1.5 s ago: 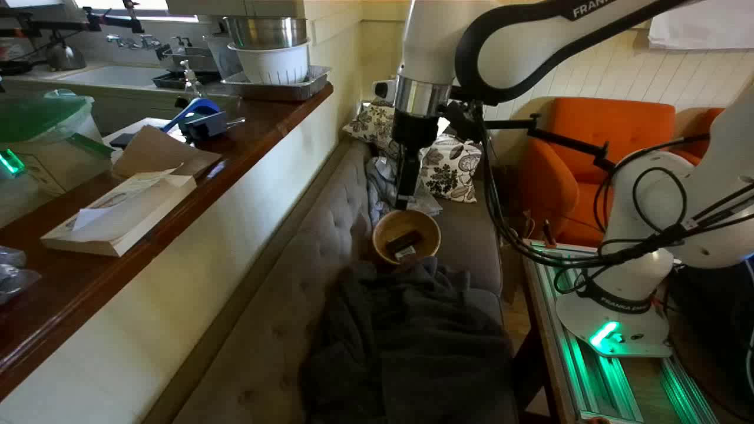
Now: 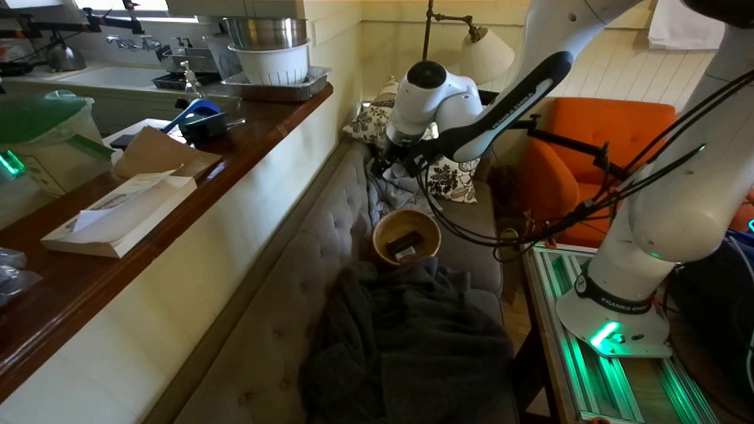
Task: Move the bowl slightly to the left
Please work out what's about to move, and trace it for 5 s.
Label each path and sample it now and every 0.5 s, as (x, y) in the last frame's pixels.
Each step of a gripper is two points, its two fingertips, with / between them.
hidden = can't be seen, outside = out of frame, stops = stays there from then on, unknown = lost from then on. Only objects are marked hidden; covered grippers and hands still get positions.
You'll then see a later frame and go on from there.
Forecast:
gripper: (400, 160)/(378, 175) (433, 154)/(411, 168) (435, 154)/(412, 169) (457, 179)/(436, 195) (468, 209)/(450, 225) (474, 220)/(458, 236) (472, 225)/(453, 239) (468, 229)/(446, 238) (443, 234)/(422, 240) (444, 234)/(424, 236) (449, 236)/(432, 236)

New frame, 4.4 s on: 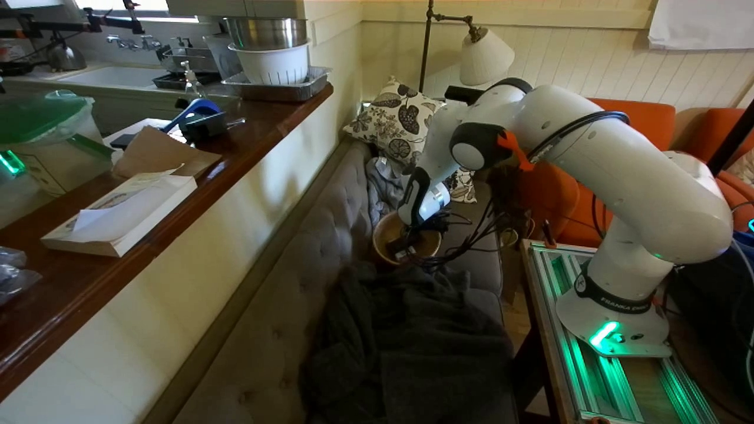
wooden bowl: (406, 238) (406, 238) (405, 237) (403, 235) (411, 230) (420, 231) (428, 233) (431, 239) (423, 252) (415, 265) (410, 273)
small dark box with white label: (404, 245) (404, 245) (402, 244) (401, 242) (411, 237) (417, 239) (423, 242) (424, 248) (416, 260) (408, 273) (403, 280)
gripper: (442, 236)/(421, 238) (450, 234)/(431, 234) (445, 238)/(436, 238) (440, 237)/(434, 237) (446, 216)/(440, 217) (467, 204)/(461, 204) (469, 211)/(463, 212) (462, 214)/(456, 214) (458, 218)/(451, 218) (445, 251)/(438, 251) (450, 250)/(436, 252)

